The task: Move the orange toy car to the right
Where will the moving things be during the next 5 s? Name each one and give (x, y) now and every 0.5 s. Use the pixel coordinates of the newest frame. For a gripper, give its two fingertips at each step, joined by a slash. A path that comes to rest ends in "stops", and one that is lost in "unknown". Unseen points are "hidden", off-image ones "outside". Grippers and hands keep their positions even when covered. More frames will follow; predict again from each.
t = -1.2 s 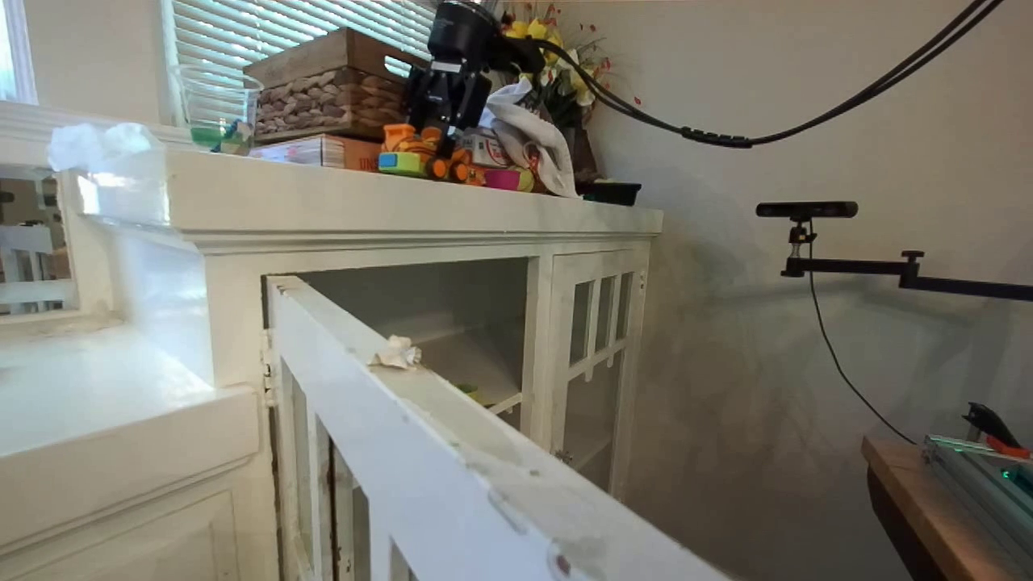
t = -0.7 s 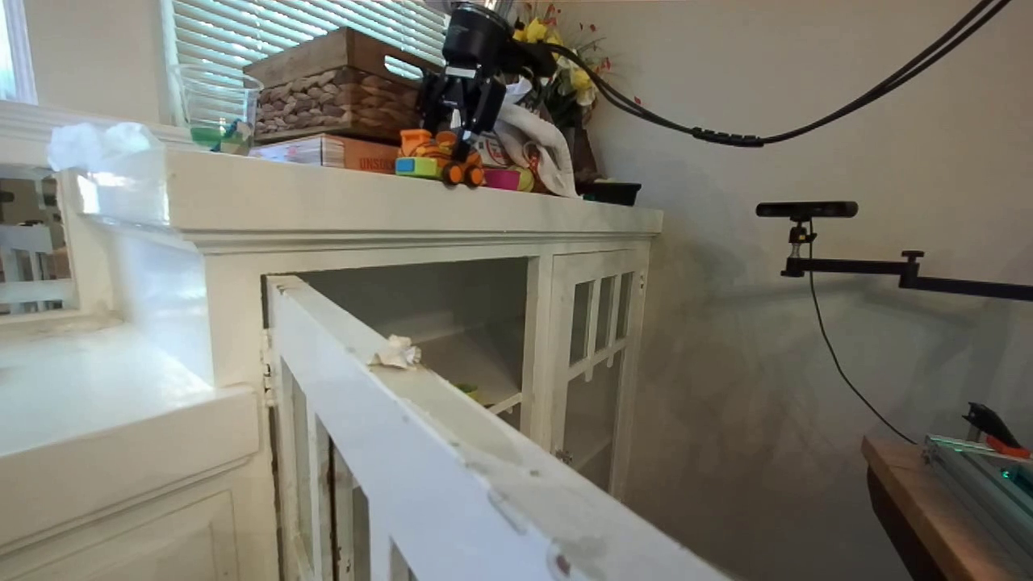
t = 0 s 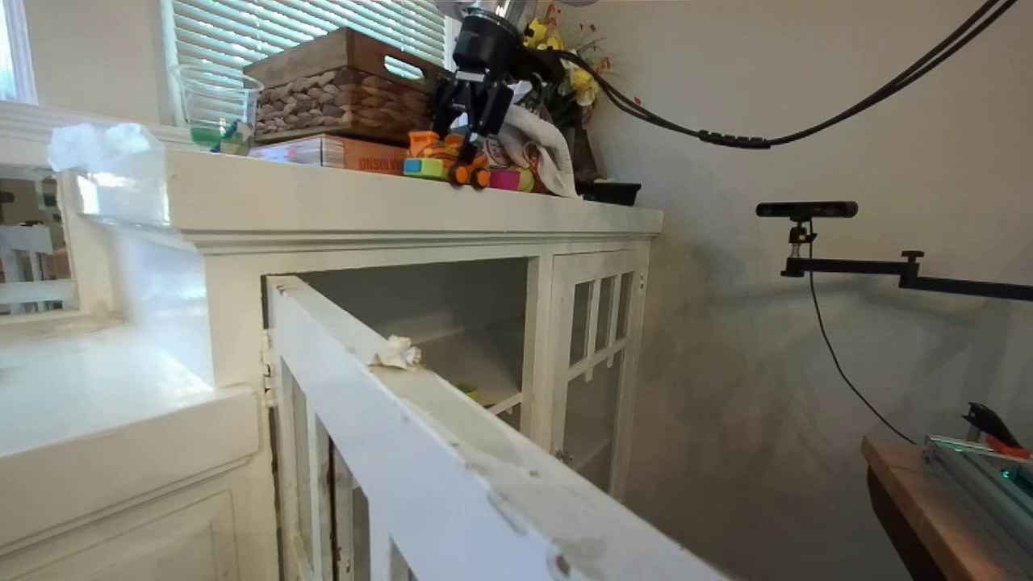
gripper: (436, 152)/(465, 162) (441, 154)/(469, 163) (442, 151)/(469, 160) (443, 145)/(470, 154) (439, 146)/(465, 157) (438, 144)/(468, 157) (439, 138)/(472, 150) (438, 92)/(483, 96) (439, 48)/(494, 51) (441, 51)/(494, 54) (472, 76)/(504, 74)

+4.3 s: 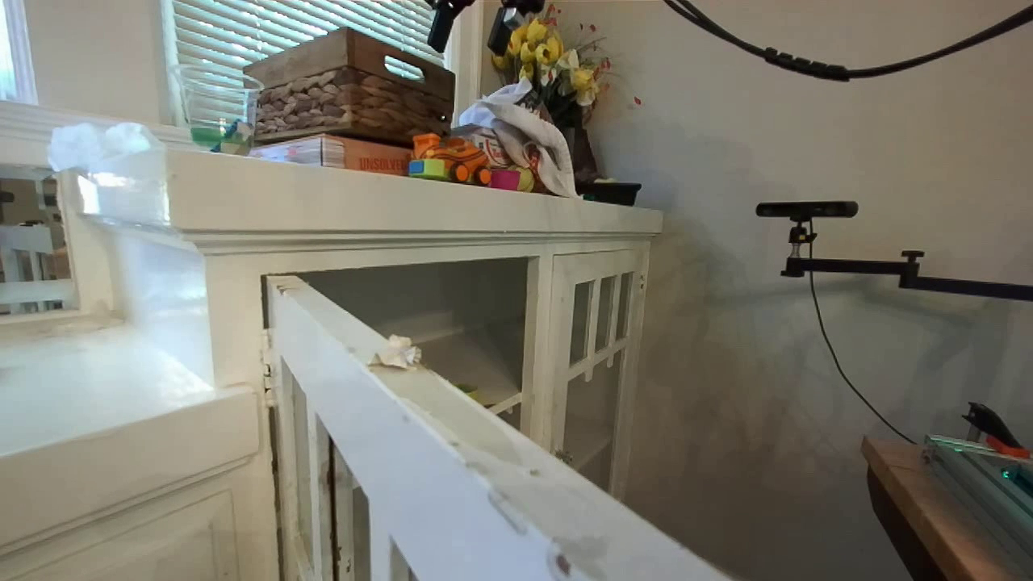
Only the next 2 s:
gripper: (440, 49)/(495, 52) (456, 61)/(494, 63) (510, 100)/(531, 90) (529, 102)/(543, 90) (554, 116)/(548, 103)

